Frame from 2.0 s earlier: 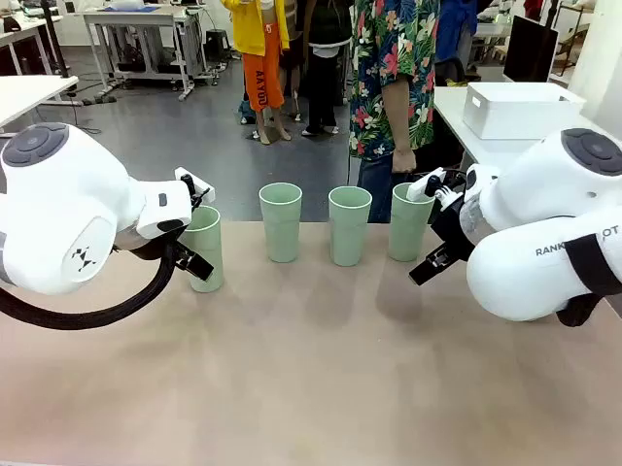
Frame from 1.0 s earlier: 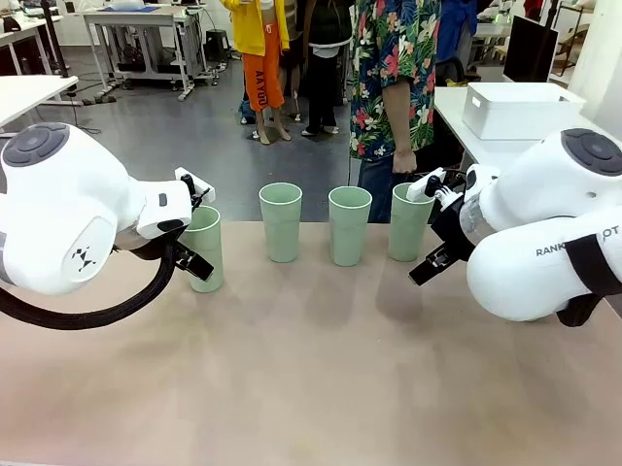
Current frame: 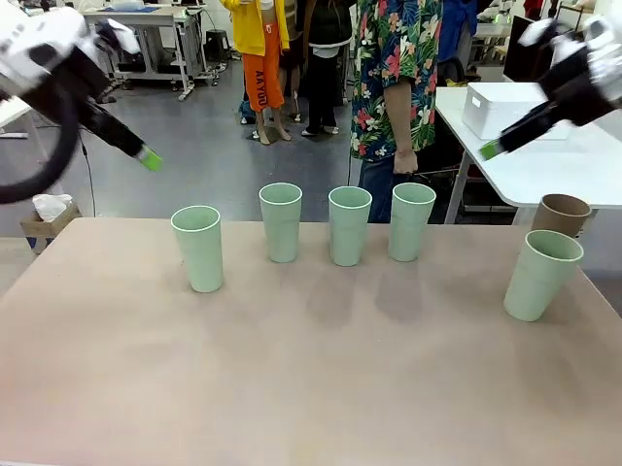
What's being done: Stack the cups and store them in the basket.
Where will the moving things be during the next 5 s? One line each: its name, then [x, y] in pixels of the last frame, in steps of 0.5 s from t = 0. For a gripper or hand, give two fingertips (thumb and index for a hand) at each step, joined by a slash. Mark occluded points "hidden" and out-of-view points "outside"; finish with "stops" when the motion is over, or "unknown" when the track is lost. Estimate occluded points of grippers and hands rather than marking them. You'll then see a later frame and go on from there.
hand on the left: [416, 169]/[410, 172] [416, 169]/[410, 172] [416, 169]/[410, 172] [416, 169]/[410, 172] [416, 169]/[410, 172] [416, 169]/[410, 172] [414, 167]/[409, 170] [392, 168]/[386, 171] [354, 177]/[348, 182] [318, 186]/[312, 191] [302, 186]/[295, 193]
robot's left gripper: [159, 168]/[140, 152] [85, 150]/[86, 132] [68, 164]/[73, 144] [74, 170]/[79, 151] stops
robot's right gripper: [503, 142]/[481, 157] [571, 137]/[565, 149] [593, 151]/[591, 159] [598, 159]/[595, 166] stops

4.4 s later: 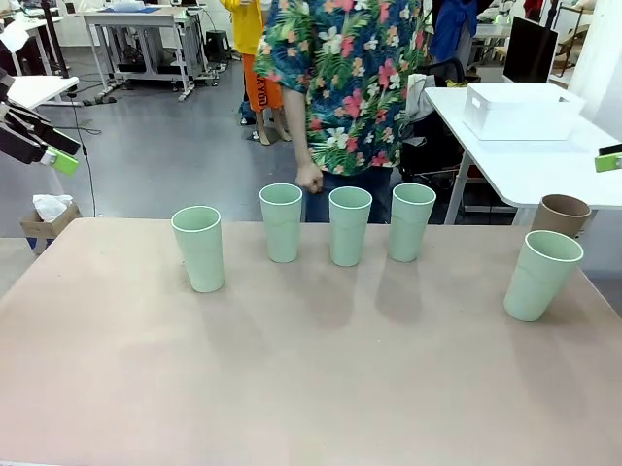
hand on the left: [321, 185]/[315, 191] [305, 186]/[299, 192] [289, 187]/[282, 194] [278, 188]/[271, 195] [278, 192]/[272, 198] [278, 189]/[271, 196] [284, 190]/[277, 197] stops
robot's left gripper: [75, 168]/[79, 148] [75, 168]/[79, 148] [75, 168]/[79, 148] [75, 168]/[79, 148] [75, 168]/[79, 148] [75, 168]/[79, 148] [75, 168]/[79, 148] [84, 171]/[87, 152] [115, 178]/[121, 160] [126, 192]/[132, 168] [144, 232]/[152, 208]
robot's right gripper: [599, 159]/[595, 166] [599, 159]/[595, 166] [599, 159]/[595, 166] [599, 159]/[595, 166] [599, 159]/[595, 166] [599, 159]/[595, 166] [599, 159]/[595, 166] [600, 153]/[599, 158] [615, 142]/outside outside [616, 224]/outside

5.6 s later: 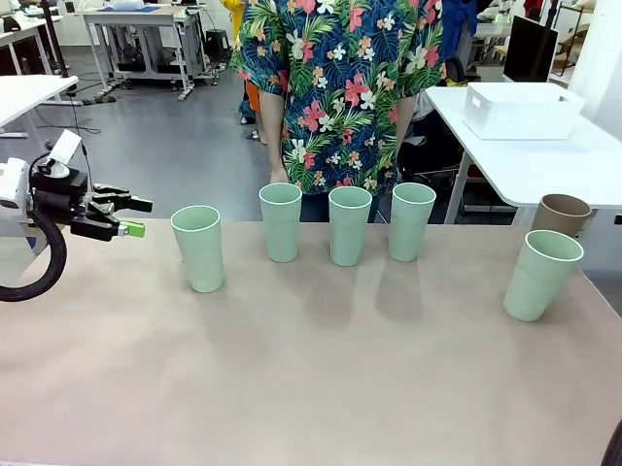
robot's left gripper: [146, 231]/[153, 207] [135, 235]/[144, 211] [136, 244]/[147, 218] [147, 260]/[160, 232] [154, 261]/[165, 234] [166, 264]/[176, 237] [170, 262]/[179, 236] [175, 263]/[183, 238] [179, 261]/[187, 237] [187, 265]/[195, 240] [192, 265]/[200, 241]
robot's right gripper: [616, 224]/outside [596, 229]/[607, 246] [571, 229]/[581, 244] [567, 225]/[576, 241] [566, 226]/[575, 242] [563, 226]/[573, 242] [559, 228]/[570, 244] [557, 231]/[571, 248] [553, 232]/[567, 249] [549, 232]/[563, 249] [543, 233]/[557, 250]

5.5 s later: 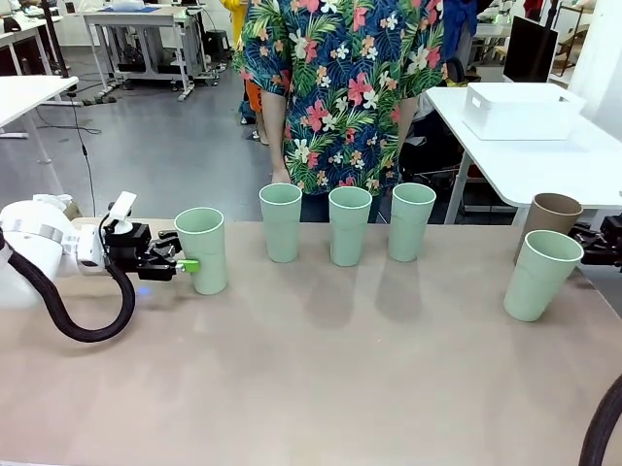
light green cup: [203, 250] [205, 250] [205, 250] [207, 250] [209, 250] [209, 250] [209, 250] [202, 237] [193, 222] [173, 166] [146, 163]
brown cup: [546, 232] [546, 232] [546, 232] [546, 232] [546, 232] [546, 232] [545, 231] [556, 217] [569, 200] [585, 149] [580, 143]
robot's left gripper: [201, 267]/[210, 243] [206, 265]/[214, 242] [214, 269]/[222, 245] [216, 269]/[223, 246] [221, 268]/[228, 245] [220, 268]/[227, 247] [227, 263]/[230, 251] [220, 267]/[227, 247] [208, 237]/[214, 216] [190, 186]/[200, 165] [164, 184]/[177, 163]
robot's right gripper: [540, 234]/[554, 250] [538, 233]/[552, 250] [529, 234]/[542, 250] [526, 235]/[538, 251] [526, 234]/[539, 251] [526, 236]/[538, 251] [524, 238]/[529, 246] [525, 237]/[537, 251] [550, 199]/[559, 214] [564, 154]/[572, 168] [553, 150]/[566, 167]

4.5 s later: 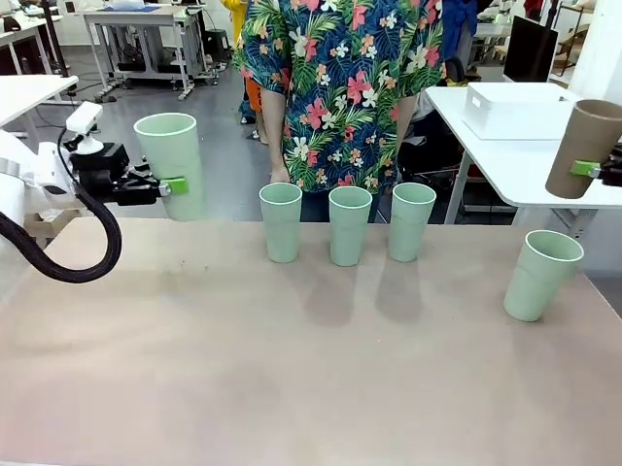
light green cup: [173, 166] [146, 163] [146, 202] [148, 223] [150, 233] stops
brown cup: [585, 149] [580, 143] [543, 204] [531, 231] [534, 234] stops
hand on the left: [289, 189]/[282, 197] [289, 189]/[282, 197] [289, 189]/[282, 197] [289, 189]/[282, 197] [290, 189]/[283, 197] [290, 189]/[283, 197] [290, 189]/[283, 197] [284, 189]/[270, 198] [287, 171]/[245, 185] [293, 178]/[253, 195] [296, 185]/[262, 207]
hand on the right: [389, 181]/[392, 189] [389, 181]/[392, 189] [389, 181]/[392, 189] [389, 181]/[392, 189] [390, 181]/[393, 189] [390, 181]/[393, 189] [391, 181]/[393, 189] [398, 190]/[406, 199] [399, 173]/[445, 187] [401, 177]/[443, 195] [401, 183]/[435, 205]
robot's left gripper: [190, 186]/[200, 165] [164, 184]/[177, 163] [159, 224]/[176, 200] [164, 252]/[182, 226] stops
robot's right gripper: [564, 154]/[572, 168] [553, 150]/[566, 167] [508, 215]/[522, 237] [501, 237]/[514, 260] [503, 237]/[516, 261] stops

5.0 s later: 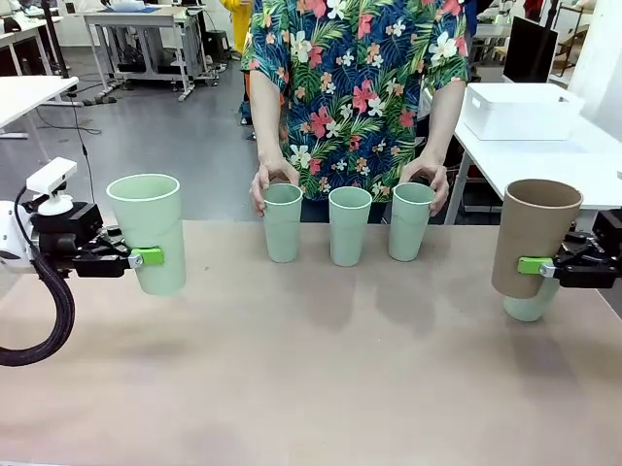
light green cup: [281, 222] [238, 169] [138, 78] [139, 159] [143, 199] stops
light green cup: [348, 225] [348, 225] [348, 225] [348, 225] [348, 225] [348, 225] [306, 166] [265, 107] [225, 112] [185, 134] [145, 155]
light green cup: [410, 221] [470, 153] [570, 83] [556, 172] [544, 204] stops
light green cup: [541, 275] [541, 275] [541, 275] [541, 275] [541, 275] [541, 275] [548, 200] [555, 126] [556, 125] [556, 142] [556, 160]
hand on the left: [296, 185]/[262, 207] [259, 132]/[208, 141] [176, 49]/[94, 29] [180, 124]/[85, 104] [182, 159]/[88, 155] [343, 167]/[309, 210] [303, 109]/[271, 146] [263, 50]/[233, 83] [234, 62]/[188, 81] [209, 91]/[142, 95] [183, 119]/[95, 109]
hand on the right: [401, 183]/[435, 205] [456, 111]/[510, 122] [544, 31]/[618, 29] [523, 130]/[617, 131] [502, 154]/[608, 169] [497, 217]/[520, 233] [517, 150]/[561, 162] [536, 83]/[601, 92] [535, 82]/[612, 89] [529, 97]/[615, 103] [522, 112]/[618, 118]

